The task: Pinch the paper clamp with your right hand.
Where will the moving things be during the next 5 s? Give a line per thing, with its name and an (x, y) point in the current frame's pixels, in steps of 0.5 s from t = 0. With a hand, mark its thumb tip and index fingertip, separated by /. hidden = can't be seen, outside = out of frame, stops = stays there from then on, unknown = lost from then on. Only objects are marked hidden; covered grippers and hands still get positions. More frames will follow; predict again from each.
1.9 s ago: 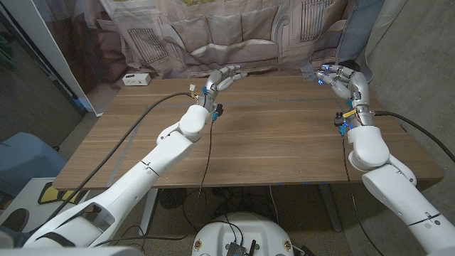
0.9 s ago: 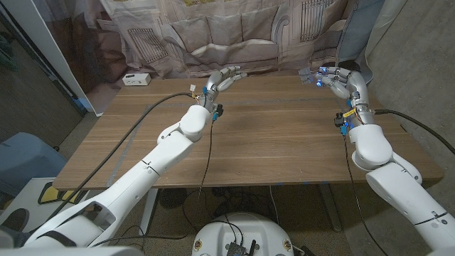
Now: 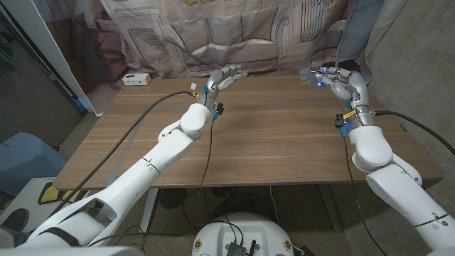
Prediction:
gray binder clip: (307, 75) (307, 74) (306, 74) (304, 78) (303, 83) (303, 87) (299, 93) (293, 100) (289, 105) (288, 108) (286, 112)
left robot hand: (247, 74)/(241, 67) (247, 73)/(241, 66) (247, 72)/(241, 65) (246, 72)/(240, 65) (245, 72)/(238, 65) (243, 71)/(237, 64) (242, 71)/(235, 64) (240, 72)/(232, 64) (237, 71)/(230, 64) (232, 70)/(226, 66) (226, 69)/(222, 69)
right robot hand: (316, 75)/(311, 72) (316, 73)/(312, 71) (316, 72)/(312, 72) (314, 75)/(309, 75) (311, 80)/(309, 80) (309, 85)/(309, 83) (305, 89)/(306, 87) (299, 97)/(299, 94) (293, 103)/(296, 99) (290, 107)/(294, 102) (288, 111)/(292, 106)

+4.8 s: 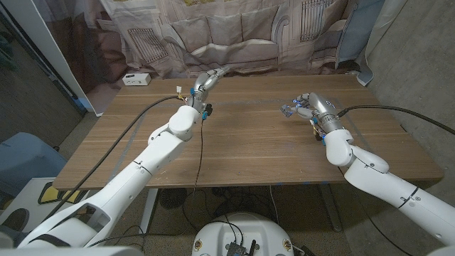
gray binder clip: (287, 110) (285, 115) (285, 119) (284, 123) (284, 125) (284, 125) (283, 126) (282, 128) stops
left robot hand: (229, 69)/(224, 68) (221, 70)/(219, 70) (218, 71)/(217, 73) (215, 71)/(214, 75) (213, 72)/(213, 76) stops
right robot hand: (289, 109)/(293, 104) (286, 114)/(290, 109) (285, 118)/(289, 112) (284, 122)/(288, 115) (283, 124)/(288, 117) (283, 124)/(288, 117) (282, 126)/(287, 118) (281, 127)/(285, 120) (280, 129)/(284, 122) (282, 128)/(287, 116) (281, 123)/(289, 111)

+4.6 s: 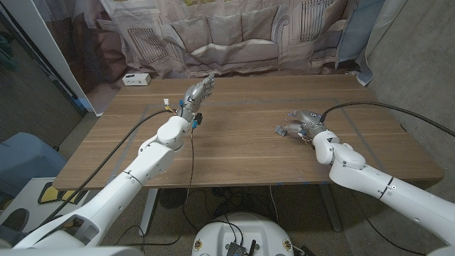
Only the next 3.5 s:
left robot hand: (213, 74)/(213, 78) (210, 74)/(211, 78) (207, 75)/(208, 78) (204, 75)/(205, 79) (200, 75)/(201, 79) (196, 75)/(198, 79) stops
right robot hand: (282, 128)/(288, 115) (281, 121)/(289, 110) (280, 114)/(291, 104) (282, 106)/(291, 98) (285, 97)/(292, 92) (289, 92)/(292, 87) (295, 96)/(296, 85) (296, 98)/(299, 86)

